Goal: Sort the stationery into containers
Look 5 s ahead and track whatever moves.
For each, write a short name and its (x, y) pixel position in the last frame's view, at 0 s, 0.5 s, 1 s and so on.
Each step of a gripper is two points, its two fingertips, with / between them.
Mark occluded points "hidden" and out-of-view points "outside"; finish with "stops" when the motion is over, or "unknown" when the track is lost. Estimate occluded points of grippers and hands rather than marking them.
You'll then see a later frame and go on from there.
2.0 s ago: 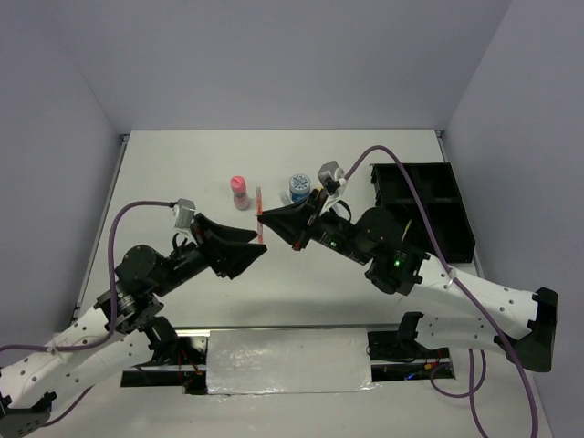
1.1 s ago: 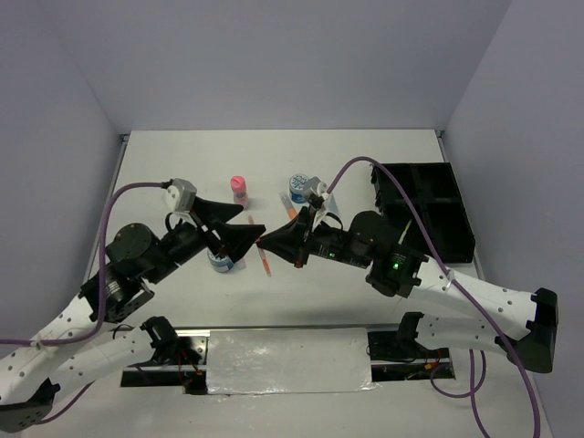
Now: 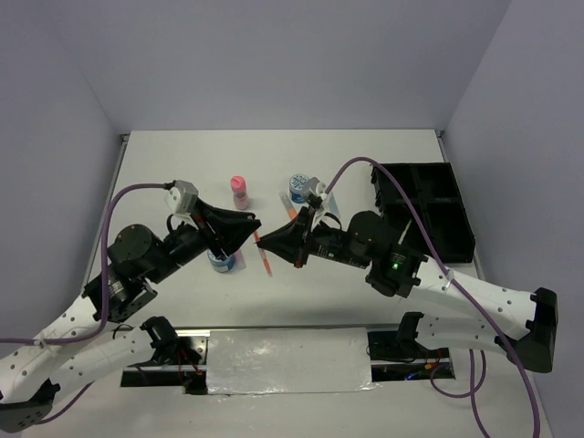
thin orange pen: (261, 246) (261, 245) (261, 245) (260, 247) (258, 247) (259, 247) (263, 246) (263, 243) (294, 224) (363, 190) (395, 210)
robot's left gripper: (254, 215)/(260, 221) (260, 217)/(262, 219) (257, 217)/(260, 219) (255, 217)/(258, 219) (255, 217)/(257, 219) (257, 217)/(259, 219) (260, 216)/(261, 218) (257, 212)/(259, 214) (212, 183)/(236, 196) (184, 226)/(218, 233) (190, 239)/(223, 249)
robot's right gripper: (258, 240)/(258, 240) (259, 238)/(259, 238) (257, 241)/(257, 241) (252, 253)/(258, 236) (252, 244)/(252, 244) (255, 240)/(255, 240) (260, 236)/(260, 236) (258, 233)/(258, 233) (259, 231)/(259, 231) (373, 185)/(373, 185) (410, 204)/(410, 204)

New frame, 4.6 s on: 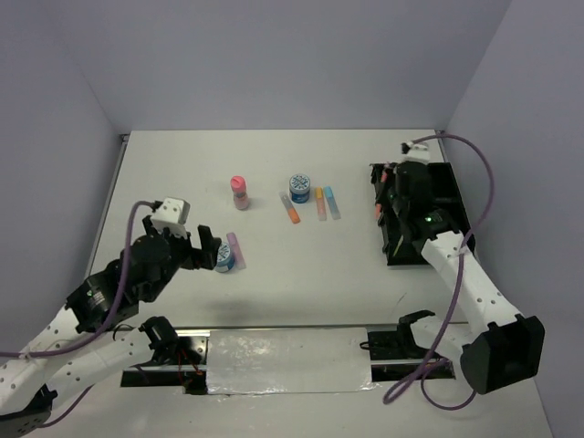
thin orange pen: (381, 192) (397, 213) (407, 228) (403, 231) (399, 234) (400, 234) hidden hidden hidden hidden (400, 234)
blue highlighter: (332, 203) (332, 203) (332, 203) (332, 203) (332, 203) (332, 203) (332, 203) (332, 203) (333, 206) (366, 187) (399, 171)
robot's left gripper: (184, 231)/(218, 238) (191, 240)/(223, 249) (193, 240)/(225, 250) (193, 240)/(225, 250) (194, 240)/(226, 251) (170, 236)/(206, 238) (177, 236)/(212, 239) stops
robot's right gripper: (382, 186)/(382, 186) (410, 205)/(410, 205) (414, 217)/(414, 217) (409, 220)/(411, 221) (399, 218)/(413, 225) (341, 194)/(366, 194) (324, 201)/(344, 198) (328, 204)/(342, 202) (329, 205)/(335, 204) (355, 166)/(361, 166) (397, 168)/(403, 170)

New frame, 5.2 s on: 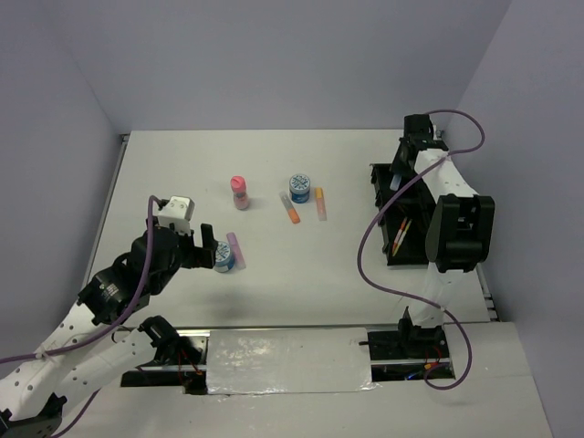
blue highlighter: (398, 176) (398, 189) hidden (396, 188) stops
peach highlighter with amber cap: (320, 203) (320, 203) (320, 203) (320, 203) (322, 202) (369, 179) (395, 177) (389, 183) stops
robot's left gripper: (183, 236)/(216, 241) (184, 235)/(218, 241) (175, 235)/(210, 238) (173, 235)/(208, 238) (175, 236)/(210, 239) (176, 236)/(210, 239) (177, 236)/(211, 240) (179, 236)/(213, 240) (168, 236)/(203, 237) (173, 237)/(207, 239) (174, 236)/(209, 238)
robot's right gripper: (397, 173)/(402, 175) (391, 171)/(406, 177) (319, 178)/(338, 177) (314, 210)/(329, 207) (318, 210)/(324, 209) (365, 173)/(371, 174) (394, 176)/(400, 179) (388, 171)/(405, 181) (282, 196)/(301, 190) (282, 214)/(298, 208) (285, 217)/(287, 216)

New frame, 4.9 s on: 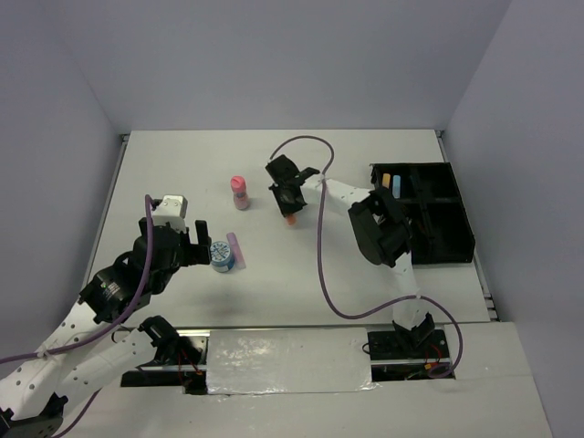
grey highlighter with orange cap: (287, 209) (351, 156) (390, 167) (390, 182) (388, 184) (389, 184) (389, 184) (389, 184) hidden (389, 184) (389, 184)
purple highlighter: (236, 251) (236, 251) (236, 251) (236, 251) (236, 251) (236, 251) (235, 249) (239, 248) (300, 204) (386, 173) (403, 173)
robot's left gripper: (174, 236)/(209, 238) (173, 236)/(208, 238) (172, 236)/(207, 238) (173, 236)/(208, 238) (156, 238)/(192, 235) (151, 238)/(187, 234) (155, 237)/(191, 234) stops
robot's right gripper: (288, 214)/(288, 214) (324, 158)/(330, 158) (395, 173)/(400, 176) (391, 174)/(407, 182) (283, 201)/(304, 196) (242, 249)/(258, 241) (229, 251)/(245, 243) (237, 252)/(242, 249) (285, 221)/(290, 220) (394, 170)/(399, 173) (404, 170)/(408, 172)

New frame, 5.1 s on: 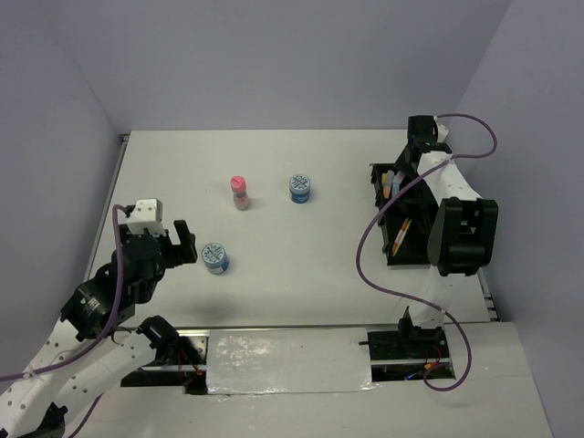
purple highlighter: (401, 172) (396, 186) stops
blue jar with patterned lid: (299, 188) (299, 188) (299, 188) (299, 188) (304, 189) (391, 156) hidden hidden hidden hidden hidden
robot's left gripper: (157, 236)/(193, 234) (158, 236)/(194, 234) (158, 236)/(194, 234) (159, 236)/(195, 235) (160, 236)/(195, 235) (157, 236)/(193, 235) (160, 236)/(195, 236) (164, 237)/(199, 239) stops
robot's right gripper: (402, 170)/(407, 173) (391, 172)/(407, 181) (294, 166)/(321, 163) (288, 190)/(313, 184) (291, 192)/(310, 187) (394, 124)/(414, 133) (427, 143)/(445, 155) (420, 157)/(437, 169) (429, 159)/(445, 172) (429, 164)/(444, 177) (428, 170)/(443, 182)

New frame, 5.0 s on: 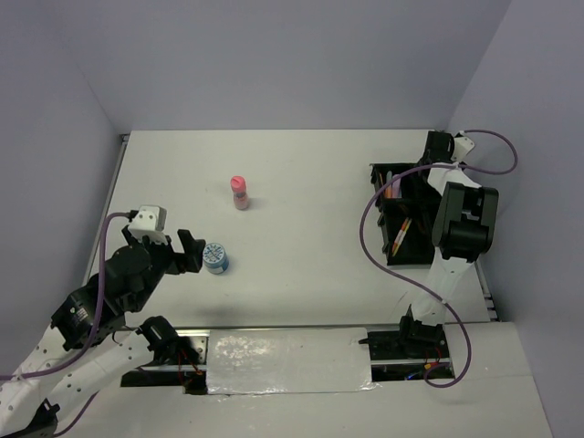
robot's left gripper: (169, 236)/(203, 240) (171, 236)/(205, 240) (173, 236)/(207, 240) (158, 235)/(194, 234) (123, 242)/(158, 229) (130, 239)/(166, 227) (134, 238)/(169, 227) (134, 238)/(170, 228) (137, 237)/(173, 229) stops
robot's right gripper: (428, 170)/(443, 182) (429, 161)/(447, 176) (422, 153)/(442, 171) (364, 150)/(389, 164) (215, 228)/(242, 215) (203, 264)/(225, 244) (205, 265)/(220, 250) (311, 177)/(334, 176) (426, 171)/(444, 185) (434, 166)/(451, 179) (430, 164)/(447, 176)

